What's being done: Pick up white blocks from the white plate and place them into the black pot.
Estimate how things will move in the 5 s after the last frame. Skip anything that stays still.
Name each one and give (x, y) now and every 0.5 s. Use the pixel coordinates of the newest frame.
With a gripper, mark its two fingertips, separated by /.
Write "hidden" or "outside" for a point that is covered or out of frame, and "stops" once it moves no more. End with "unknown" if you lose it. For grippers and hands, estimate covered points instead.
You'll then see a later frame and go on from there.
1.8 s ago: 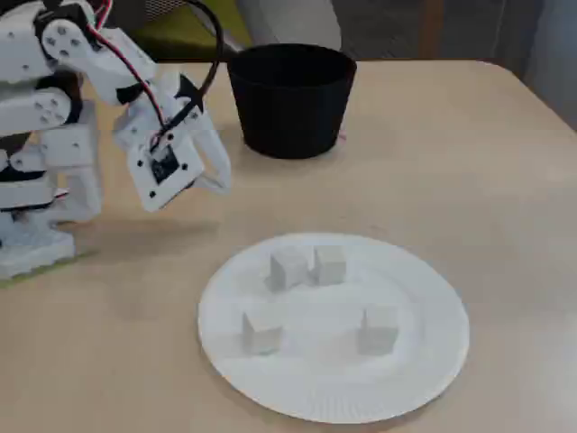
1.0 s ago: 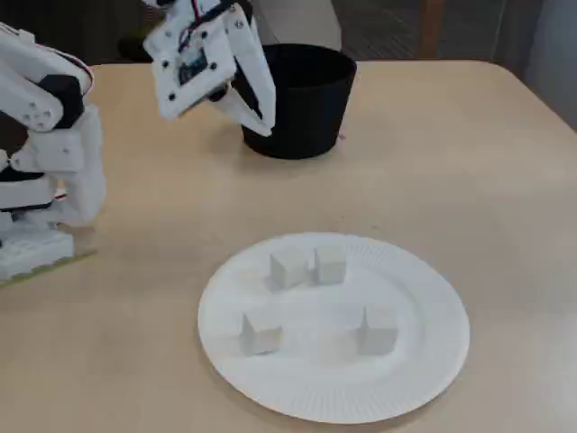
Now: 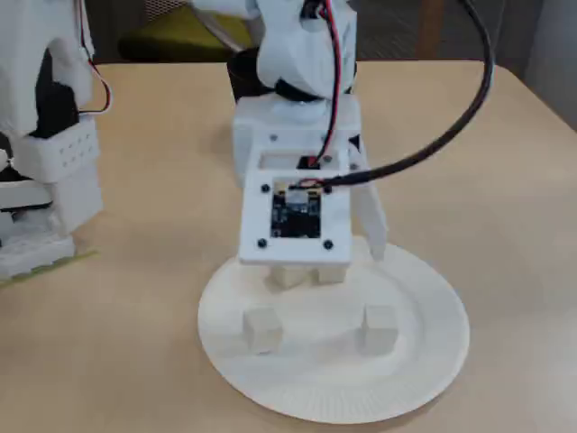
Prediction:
white block: (380, 329) (380, 329) hidden hidden hidden hidden hidden hidden hidden (297, 62) hidden
gripper: (289, 260)/(371, 263) (317, 300)/(404, 302) (331, 318)/(407, 319) (350, 328)/(414, 328) (350, 330)/(424, 334) (340, 340)/(381, 346) (350, 322)/(374, 325) outside (284, 44)/(292, 30) (288, 74)/(306, 48) (244, 171)/(244, 171)

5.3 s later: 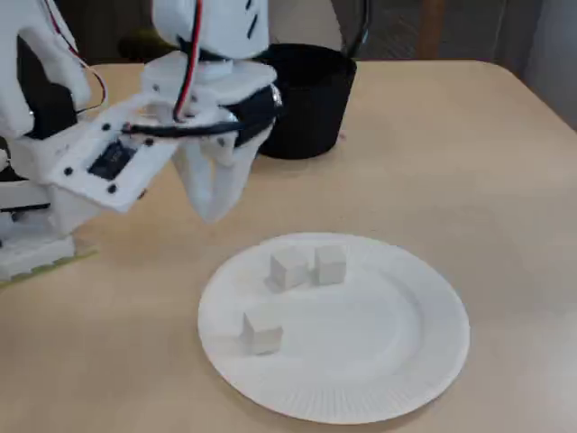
gripper: (212, 219)/(212, 219) (215, 263)/(257, 305) (234, 288)/(286, 338) (234, 314)/(264, 349) (284, 328)/(300, 341) (360, 14)/outside (284, 61)/(292, 48) (289, 80)/(296, 69) (289, 155)/(289, 155) (288, 222)/(340, 212) (248, 236)/(277, 233)

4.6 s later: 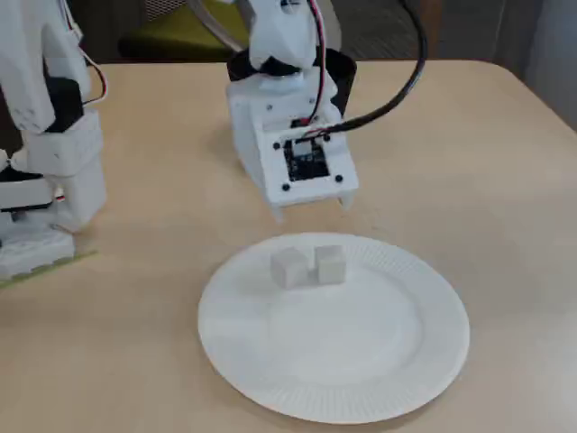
white block: (289, 268) (289, 268) (289, 268) (289, 268) (290, 269) (293, 277) hidden (328, 39) hidden hidden hidden
gripper: (287, 221)/(344, 212) (251, 238)/(263, 238) (247, 247)/(285, 245) (252, 250)/(298, 248) (253, 267)/(301, 265) (281, 275)/(302, 273) (394, 106)/(413, 90) (307, 20)/(313, 5) (294, 70)/(305, 48) (323, 38)/(324, 37) (273, 215)/(280, 215)

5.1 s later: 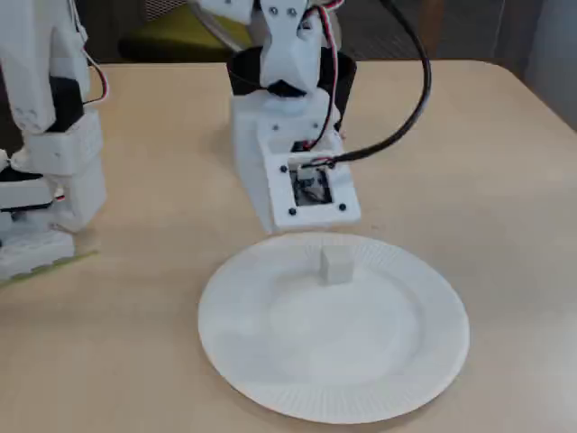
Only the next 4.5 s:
white block: (337, 264) (337, 264) (337, 267) (337, 268) hidden hidden (325, 85) hidden hidden hidden
gripper: (272, 231)/(312, 227) (285, 257)/(360, 250) (309, 271)/(329, 269) (408, 183)/(428, 169) outside (305, 29)/(310, 13) (302, 35)/(311, 7) (318, 5)/(318, 5) (237, 52)/(237, 52) (230, 182)/(230, 182)

